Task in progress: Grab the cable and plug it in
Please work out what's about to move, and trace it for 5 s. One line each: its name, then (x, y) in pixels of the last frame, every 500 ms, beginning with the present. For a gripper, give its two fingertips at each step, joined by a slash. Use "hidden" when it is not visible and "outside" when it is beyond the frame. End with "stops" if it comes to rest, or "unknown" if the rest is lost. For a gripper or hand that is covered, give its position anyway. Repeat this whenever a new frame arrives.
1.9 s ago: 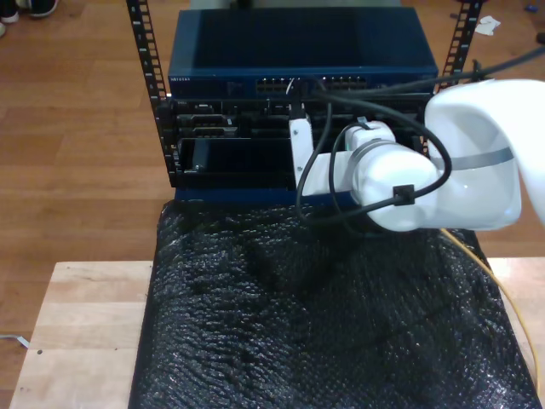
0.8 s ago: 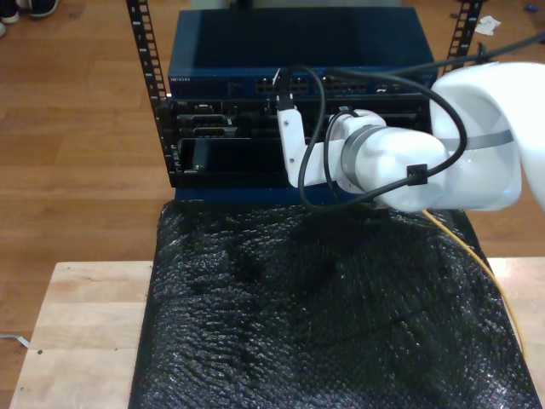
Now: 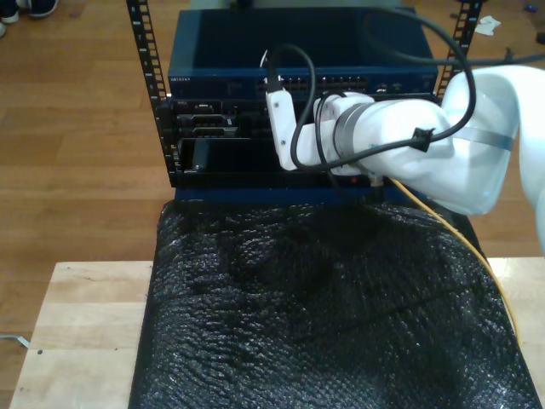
yellow ethernet cable: (452, 230) (455, 224) (457, 223) (459, 225) (461, 226) (468, 222) (476, 215) (484, 209) (476, 217) (470, 220) (467, 217)
robot gripper: (320, 134)/(325, 126) (323, 113)/(328, 106) (328, 102)/(333, 95) (334, 97)/(339, 91) (341, 93)/(346, 87) (357, 87)/(363, 80) (376, 79)/(382, 73) (395, 72)/(402, 66) (380, 84)/(387, 80) (372, 88)/(379, 85) (372, 83)/(380, 80)

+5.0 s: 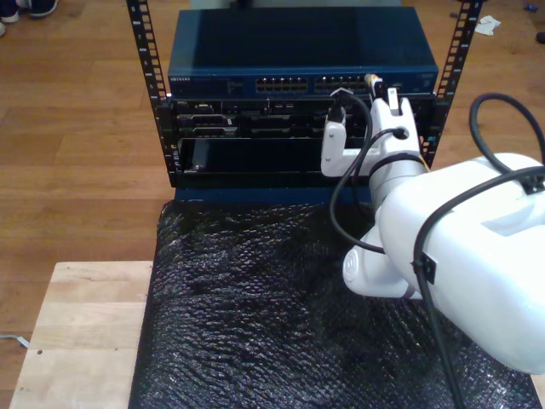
yellow ethernet cable: (467, 217) (465, 221) (460, 218) (459, 218) stops
robot gripper: (372, 83)/(380, 80) (370, 88)/(377, 86) (366, 85)/(374, 82) (366, 85)/(373, 82) (364, 84)/(371, 82) (362, 85)/(370, 83) (362, 86)/(369, 85) (361, 85)/(369, 83) (361, 83)/(369, 81) stops

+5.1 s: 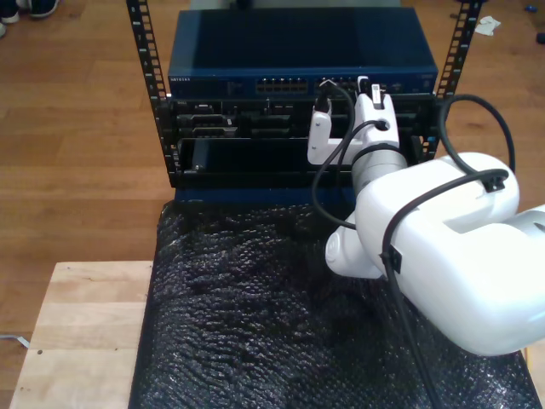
robot gripper: (359, 80)/(367, 78) (356, 82)/(373, 85) (391, 82)/(415, 78) (417, 81)/(445, 72) outside outside outside outside outside outside outside

